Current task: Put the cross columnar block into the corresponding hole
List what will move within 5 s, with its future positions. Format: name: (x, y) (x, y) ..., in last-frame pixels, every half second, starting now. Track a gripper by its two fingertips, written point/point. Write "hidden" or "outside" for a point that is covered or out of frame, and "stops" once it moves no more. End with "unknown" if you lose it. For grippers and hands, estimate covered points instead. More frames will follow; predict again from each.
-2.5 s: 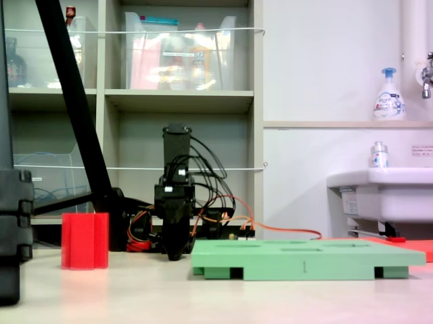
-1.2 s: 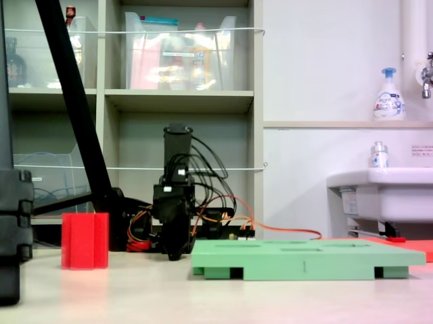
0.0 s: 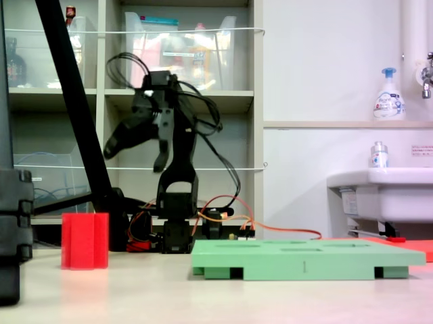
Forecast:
red cross-shaped block: (85, 241) (85, 241) (85, 241) (85, 240) (96, 233) (148, 208) (199, 183) (249, 168) (290, 190) (331, 207) (340, 212)
black robot gripper: (107, 157)/(158, 171) (65, 175)/(137, 199) (36, 206)/(125, 237) (44, 217)/(118, 241) (67, 215)/(123, 230) (120, 191)/(175, 200) (173, 167)/(227, 170) (224, 152)/(276, 151) (264, 175)/(316, 171) (302, 193)/(354, 184) (312, 199)/(363, 189)

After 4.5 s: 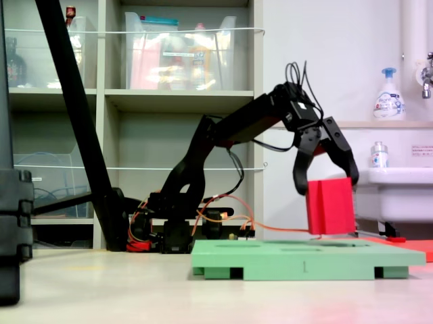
red cross-shaped block: (331, 207) (340, 212) (344, 216) (345, 229) (346, 239) stops
black robot gripper: (302, 193)/(354, 184) (312, 199)/(363, 189) (316, 203)/(367, 193) (318, 215)/(369, 206) (321, 225)/(372, 216) (291, 179)/(361, 179) (206, 71)/(240, 86) (162, 81)/(166, 98) (166, 192)/(168, 199) (168, 258)/(170, 260) (168, 258)/(170, 260)

